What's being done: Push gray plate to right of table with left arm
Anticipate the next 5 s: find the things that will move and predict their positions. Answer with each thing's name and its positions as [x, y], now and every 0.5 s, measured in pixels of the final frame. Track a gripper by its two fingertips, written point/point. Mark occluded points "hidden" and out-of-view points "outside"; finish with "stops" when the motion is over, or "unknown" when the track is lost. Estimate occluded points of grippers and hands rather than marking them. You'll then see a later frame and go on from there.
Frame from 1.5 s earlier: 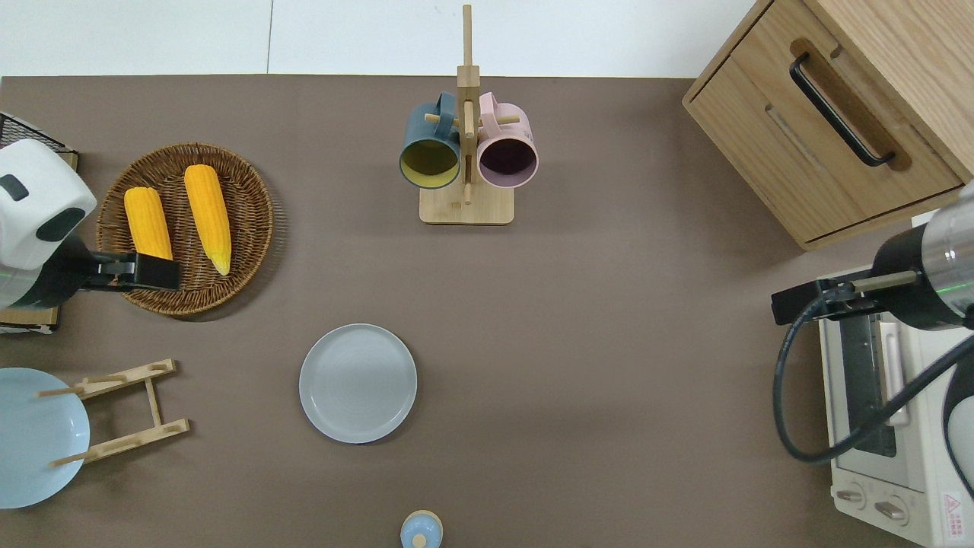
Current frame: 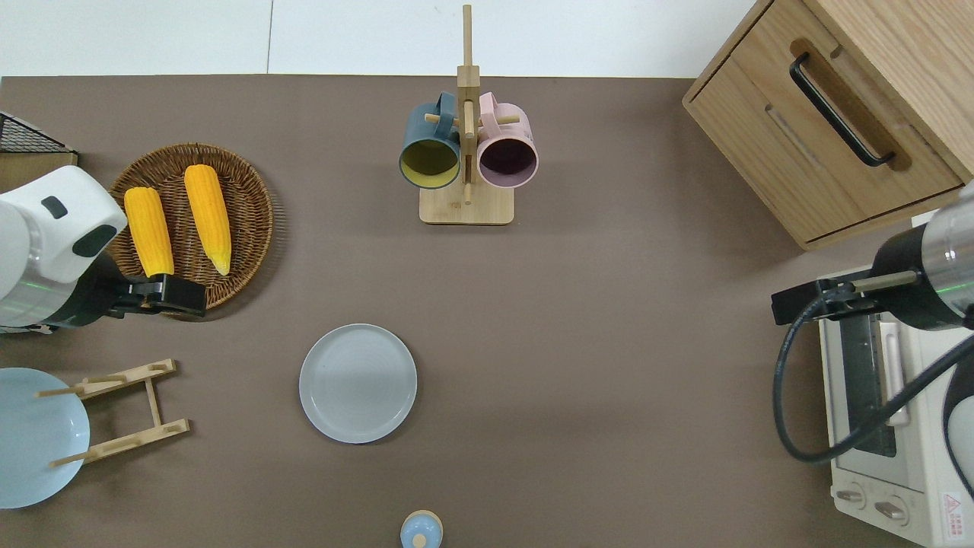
gray plate: [358, 384] [358, 384] [358, 384] [358, 384] [358, 384] [362, 384] [380, 384] [399, 385] [446, 384] [498, 378] [532, 371]
left gripper: [207, 289]/[207, 311] [252, 313]/[252, 332] [305, 343]/[305, 360] [333, 371]/[332, 386] [339, 376]/[338, 391] [332, 376]/[331, 391] [350, 377]/[350, 391] [370, 377]/[370, 391] [420, 380]/[420, 393] [474, 373]/[477, 388] [511, 367]/[514, 381]

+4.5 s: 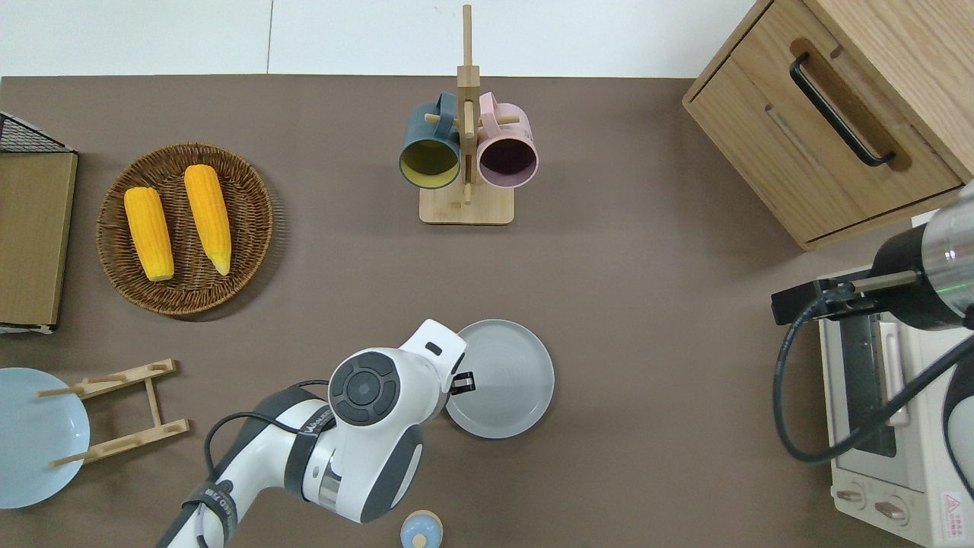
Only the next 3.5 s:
gray plate: [496, 379] [530, 371] [561, 371] [576, 370] stops
left gripper: [472, 373]/[475, 388] [509, 367]/[512, 381] [541, 368]/[545, 382] [557, 368]/[562, 383] [561, 368]/[566, 382] [553, 364]/[557, 380] [505, 349]/[510, 367] [441, 329]/[446, 350]

